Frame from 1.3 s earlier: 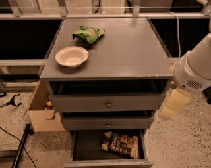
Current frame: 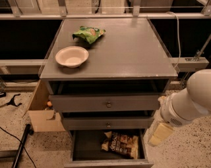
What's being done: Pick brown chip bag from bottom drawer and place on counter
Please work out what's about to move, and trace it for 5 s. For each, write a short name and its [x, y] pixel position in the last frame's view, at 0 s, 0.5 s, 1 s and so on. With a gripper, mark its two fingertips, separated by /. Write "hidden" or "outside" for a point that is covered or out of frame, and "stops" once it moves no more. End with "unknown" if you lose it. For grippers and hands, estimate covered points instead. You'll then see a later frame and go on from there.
robot gripper with yellow fingers: [151, 144]/[159, 99] [145, 149]/[154, 105] [141, 152]/[150, 111] [138, 156]/[147, 118] [136, 162]/[144, 128] [137, 162]/[144, 128] [135, 163]/[142, 129] [131, 166]/[136, 133] [130, 167]/[134, 135] stops

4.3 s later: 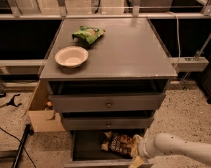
robot gripper with yellow fingers: [130, 167]/[134, 136] [130, 167]/[134, 135] [128, 165]/[133, 134] [125, 163]/[131, 133] [123, 162]/[129, 134] [120, 161]/[127, 134] [118, 160]/[125, 134] [116, 154]/[121, 136] [116, 158]/[123, 133] [116, 156]/[122, 135] [116, 154]/[121, 136]

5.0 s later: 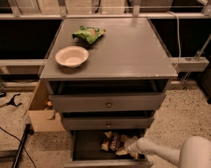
brown chip bag: [120, 145] [120, 145] [120, 144] [120, 143] [120, 142] [120, 142] [120, 142] [120, 142] [121, 143] [123, 144] [127, 145]
robot gripper with yellow fingers: [116, 154]/[121, 136] [116, 155]/[123, 134] [116, 154]/[123, 134] [115, 152]/[121, 136] [114, 149]/[120, 138] [116, 147]/[120, 138] [118, 144]/[120, 138] [118, 145]/[120, 139] [119, 145]/[121, 139] [121, 146]/[123, 139] [124, 147]/[126, 140]

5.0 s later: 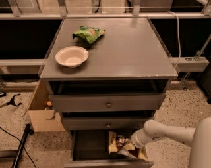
brown chip bag: [127, 145] [130, 146] [134, 144] [134, 138] [134, 138] [135, 136] [138, 132] [140, 124] [141, 115] [142, 109] [145, 99]
robot gripper with yellow fingers: [124, 147]/[126, 140] [127, 148]/[129, 141] [130, 145]/[133, 137] [130, 141]/[133, 132] [130, 140]/[133, 132] [132, 138]/[135, 130] [135, 134]/[138, 124] [136, 126]/[140, 116] [138, 118]/[143, 108] [138, 112]/[144, 101] [140, 102]/[147, 89]

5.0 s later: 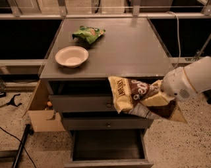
brown chip bag: [145, 99] [145, 82] [141, 63] [137, 54] [133, 52] [127, 48] [124, 43] [123, 41] [122, 41] [120, 42] [120, 44]
robot gripper with yellow fingers: [140, 102]/[147, 89] [140, 85]/[148, 72] [137, 67]/[145, 53] [133, 57]/[141, 44] [129, 56]/[137, 42] [124, 52]/[132, 39] [121, 46]/[128, 33] [120, 43]/[127, 32] [118, 43]/[124, 32] [116, 44]/[123, 34] [116, 45]/[122, 36]

